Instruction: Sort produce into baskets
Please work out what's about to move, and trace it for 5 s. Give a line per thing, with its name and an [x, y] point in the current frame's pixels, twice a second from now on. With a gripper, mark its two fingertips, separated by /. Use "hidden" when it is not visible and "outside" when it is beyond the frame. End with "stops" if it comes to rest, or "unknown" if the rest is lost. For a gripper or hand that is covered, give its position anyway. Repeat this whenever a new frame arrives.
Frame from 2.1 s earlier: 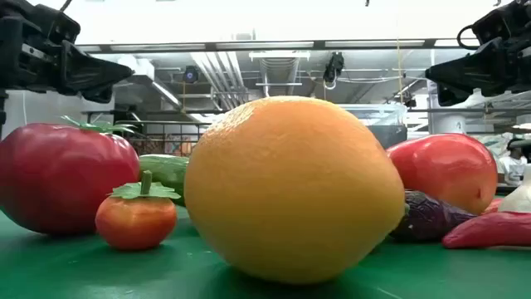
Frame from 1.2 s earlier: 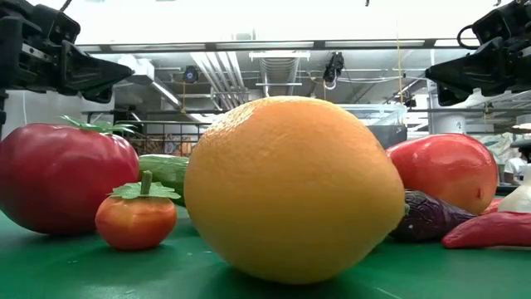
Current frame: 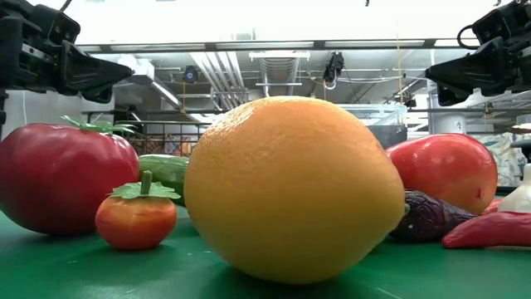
robot's left gripper: [127, 71]/[127, 71] [127, 71]/[127, 71] [137, 78]/[137, 78] [129, 18]/[129, 18] outside outside outside stops
robot's right gripper: [428, 80]/[426, 82] [426, 71]/[425, 74] [395, 16]/[395, 19] [426, 23]/[427, 26] outside outside outside outside outside outside outside

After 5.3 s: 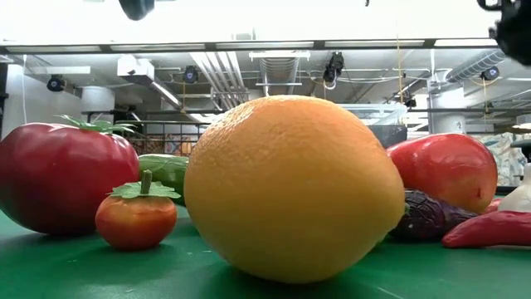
robot's left gripper: outside outside outside outside outside outside outside outside outside outside [109, 68]/[122, 66]
robot's right gripper: outside [377, 8]/[401, 40] [283, 26]/[299, 45] [230, 79]/[247, 88] [219, 128]/[236, 131] [217, 131]/[237, 136] [231, 72]/[250, 84] outside outside outside/[371, 8] outside/[361, 9]

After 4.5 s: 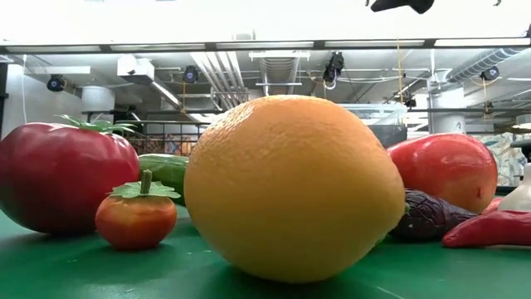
small yellow fruit: hidden hidden hidden hidden hidden hidden [176, 51] [205, 69] hidden hidden hidden
robot's left gripper: outside [109, 68]/[122, 66] [111, 79]/[143, 79] [107, 134]/[149, 136] [106, 167]/[149, 167] [118, 183]/[144, 183] [158, 67]/[171, 66] [204, 56]/[213, 54] [196, 123]/[204, 122] [185, 130]/[200, 130] [191, 116]/[208, 115]
robot's right gripper: outside/[371, 8] outside/[361, 9] outside/[362, 11] outside/[363, 12] outside/[365, 12] outside/[367, 15] outside/[367, 15] outside/[368, 16] outside/[368, 17] outside/[368, 17] outside/[387, 24]

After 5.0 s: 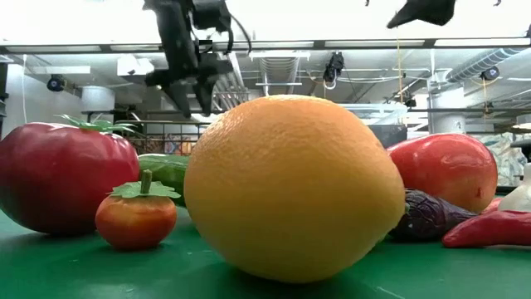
small green vegetable: hidden hidden hidden hidden hidden hidden hidden [476, 70] [372, 63] [337, 76] hidden
robot's left gripper: [191, 116]/[208, 115] [214, 54]/[227, 42] [207, 34]/[219, 18] [204, 36]/[214, 25] [205, 36]/[216, 26] [205, 36]/[217, 27] [205, 36]/[217, 26] [205, 32]/[215, 17] [202, 25]/[213, 6] [196, 18]/outside [196, 17]/outside
robot's right gripper: outside/[387, 24] [501, 4]/[513, 48] outside outside outside outside outside [447, 69]/[447, 70] [356, 60]/[356, 60] [319, 80]/[319, 80] [318, 71]/[318, 71]

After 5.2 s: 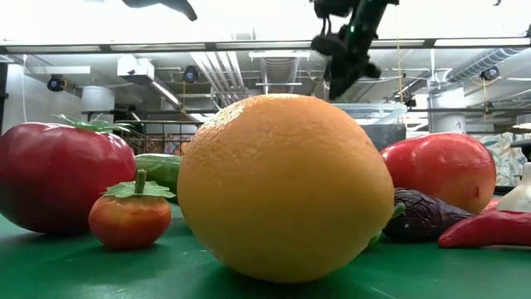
long green cucumber: [199, 183] [199, 183] [199, 183] [199, 183] [199, 183] [199, 183] [199, 184] [196, 178] [181, 144] [200, 113] [269, 89]
robot's left gripper: [196, 17]/outside [191, 10]/outside [162, 29]/[165, 1] [184, 101]/[186, 91] [173, 112]/[169, 102] [175, 145]/[172, 132] [181, 177]/[178, 175] [179, 178]/[176, 177] [151, 124]/[141, 118] [138, 79]/[126, 69] [241, 58]/[242, 51]
robot's right gripper: [333, 97]/[333, 97] [331, 98]/[339, 102] [334, 58]/[344, 68] [333, 48]/[345, 62] [336, 50]/[349, 66] stops

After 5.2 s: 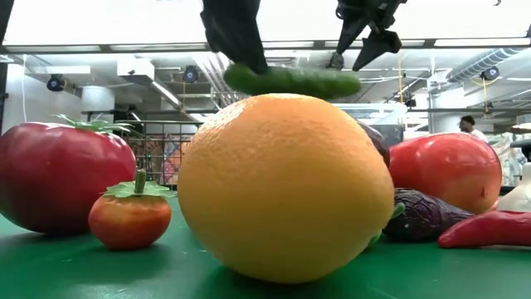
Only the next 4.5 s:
long green cucumber: [292, 81] [307, 111] hidden hidden hidden hidden hidden hidden hidden hidden
red mango: [441, 174] [441, 174] [441, 174] [441, 174] [441, 174] [441, 174] [442, 174] [447, 174] [453, 173] [453, 173]
robot's left gripper: [261, 79]/[264, 74] [266, 96]/[273, 89] [252, 63]/[260, 50] outside outside outside outside outside outside outside
robot's right gripper: [340, 53]/[354, 69] [345, 55]/[358, 70] [367, 20]/[383, 45] outside [445, 57]/[495, 83] [400, 126]/[451, 138] [398, 147]/[449, 156] [409, 132]/[438, 138] [426, 100]/[441, 104] [418, 86]/[472, 100]

